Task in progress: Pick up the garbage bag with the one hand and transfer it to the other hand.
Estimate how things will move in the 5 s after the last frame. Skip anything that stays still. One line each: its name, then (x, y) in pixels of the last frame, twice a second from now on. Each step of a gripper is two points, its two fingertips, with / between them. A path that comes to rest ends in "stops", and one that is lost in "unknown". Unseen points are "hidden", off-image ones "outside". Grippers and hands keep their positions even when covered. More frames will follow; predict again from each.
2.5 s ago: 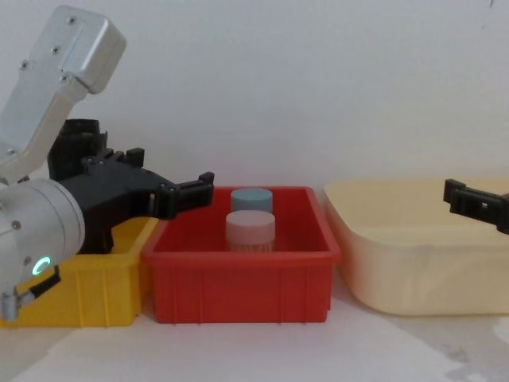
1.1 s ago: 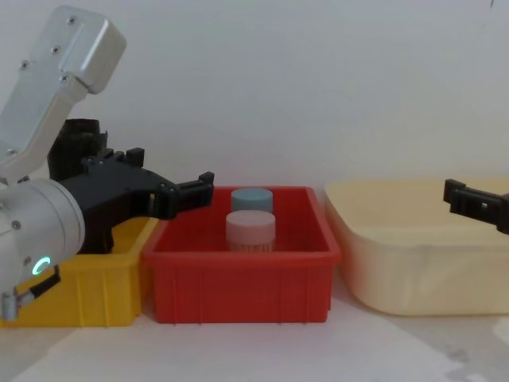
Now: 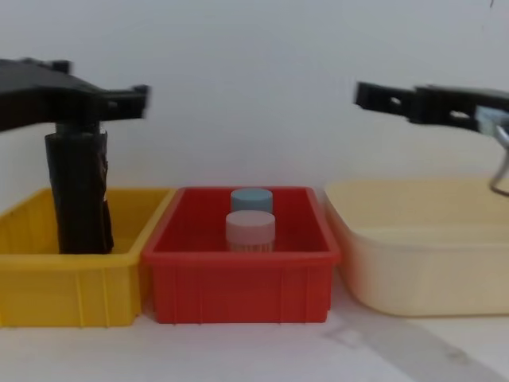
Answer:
left gripper: (146, 102)/(68, 73) (37, 91)/(11, 79) (17, 86)/(0, 83) (53, 94)/(22, 96) (87, 117)/(51, 118) (108, 142)/(76, 140) (115, 151)/(85, 147) (120, 153)/(89, 149) (123, 155)/(93, 151) stops
right gripper: (359, 95)/(422, 95) (267, 79)/(302, 80) (225, 91)/(253, 92) (214, 113)/(241, 112) (216, 128)/(241, 126) (231, 141)/(252, 138) (241, 151)/(260, 148) (230, 160)/(249, 155) (219, 171)/(237, 166) (211, 194)/(229, 187) (218, 217)/(234, 207)

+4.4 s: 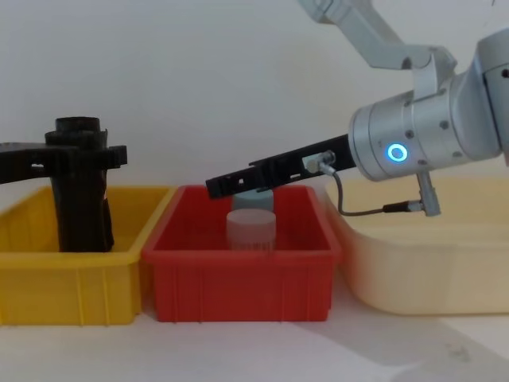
black garbage bag roll: (80, 208) (80, 208) (80, 208) (80, 208) (80, 208) (78, 182) (92, 108) (154, 31) (255, 14) (351, 2) (418, 9)
pink-lidded toothpick jar: (251, 253) (251, 253) (250, 253) (250, 253) (250, 253) (249, 230) (263, 160) (321, 80) (418, 69) (490, 92) (464, 224)
left gripper: (124, 155)/(94, 151) (125, 155)/(94, 151) (124, 155)/(95, 151) (117, 154)/(100, 151) (114, 154)/(102, 151) (111, 128)/(100, 126) (113, 73)/(102, 73) outside outside outside outside
right gripper: (209, 189)/(227, 182) (217, 214)/(233, 205) (221, 227)/(235, 216) (224, 228)/(232, 220) (224, 229)/(231, 220) (224, 203)/(231, 196) (238, 132)/(245, 128) (297, 54)/(304, 52) (396, 43)/(402, 42) (479, 40)/(485, 40) (488, 63)/(499, 63)

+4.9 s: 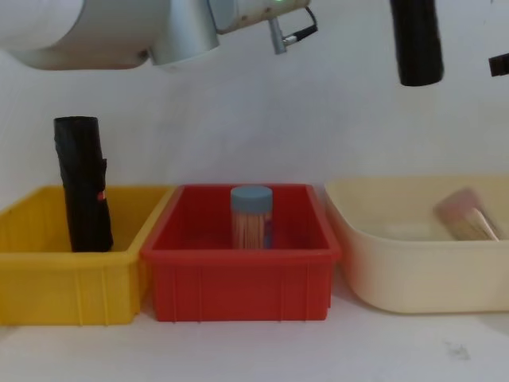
black garbage bag roll: (414, 8) (435, 14) (439, 16) (443, 17) (438, 19) (433, 20) (428, 21) (432, 20) (478, 9) (500, 158) (478, 219)
pink-lidded toothpick jar: (470, 223) (438, 228) (438, 228) (438, 228) (438, 228) (438, 228) (438, 228) (438, 228) (438, 228) (438, 228) (432, 230)
right gripper: (491, 67)/(502, 66) (476, 48)/(488, 49) (446, 39)/(459, 41) (415, 29)/(429, 33) (402, 32)/(418, 35) (392, 34)/(408, 36) (394, 33)/(404, 34) (398, 31)/(407, 33) (446, 20)/(454, 23) (474, 16)/(483, 20) (485, 15)/(495, 18)

